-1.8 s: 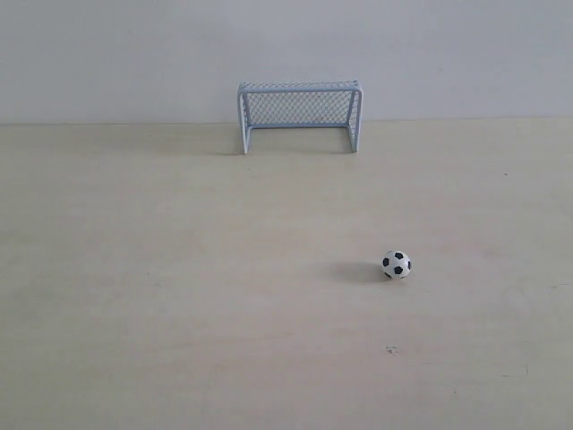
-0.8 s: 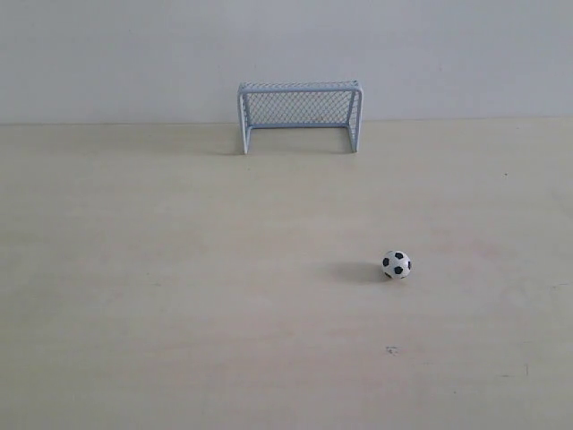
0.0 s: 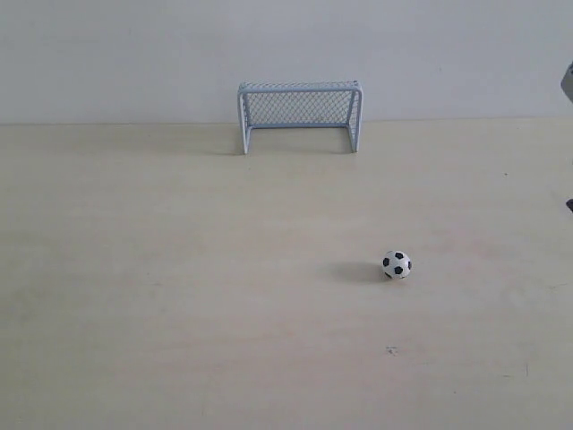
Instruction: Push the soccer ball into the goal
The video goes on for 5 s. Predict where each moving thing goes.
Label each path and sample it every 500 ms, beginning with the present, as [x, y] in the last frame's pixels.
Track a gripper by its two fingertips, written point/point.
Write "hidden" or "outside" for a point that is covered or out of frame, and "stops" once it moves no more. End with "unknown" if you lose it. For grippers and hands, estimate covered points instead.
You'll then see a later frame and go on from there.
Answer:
robot's right gripper: outside [523, 182]/[523, 182] [495, 211]/[495, 211] [479, 260]/[479, 260] [473, 270]/[473, 270] [468, 264]/[468, 264] [455, 253]/[455, 253] [454, 248]/[454, 248] [460, 238]/[460, 238] [433, 280]/[433, 280] [419, 305]/[419, 305]

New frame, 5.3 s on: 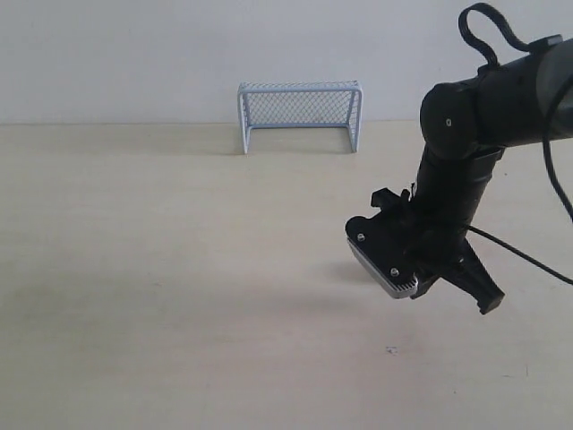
black and white soccer ball: hidden hidden hidden hidden hidden [256, 143] [253, 179] [245, 219] [228, 275] [199, 356] [175, 423]
robot's right gripper: [413, 293]/[413, 293] [422, 289]/[422, 289] [423, 301]/[423, 301] [438, 316]/[438, 316] [362, 220]/[362, 220] [387, 255]/[387, 255] [401, 257]/[401, 257] [405, 224]/[405, 224] [410, 206]/[410, 206] [461, 192]/[461, 192] [540, 166]/[540, 166]

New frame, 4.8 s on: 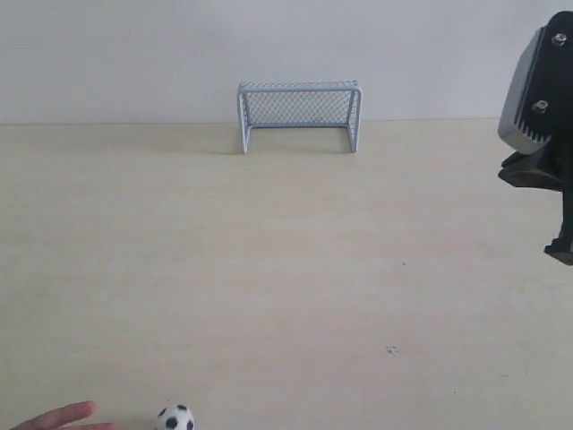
robot's right gripper: [510, 170]/[510, 170] [566, 170]/[566, 170] [568, 170]/[568, 170] outside outside outside outside outside outside outside outside

